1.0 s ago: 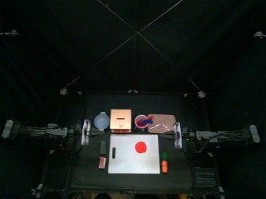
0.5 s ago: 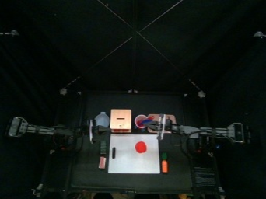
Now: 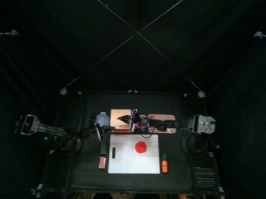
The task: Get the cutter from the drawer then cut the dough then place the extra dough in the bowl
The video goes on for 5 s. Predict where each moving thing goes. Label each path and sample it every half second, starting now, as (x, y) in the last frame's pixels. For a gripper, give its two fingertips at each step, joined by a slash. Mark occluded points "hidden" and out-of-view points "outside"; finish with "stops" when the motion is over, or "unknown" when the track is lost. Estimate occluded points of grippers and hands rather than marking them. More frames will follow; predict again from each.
left gripper: (116, 128)/(115, 129) (117, 131)/(116, 133) (120, 133)/(120, 134) (121, 132)/(122, 134) stops

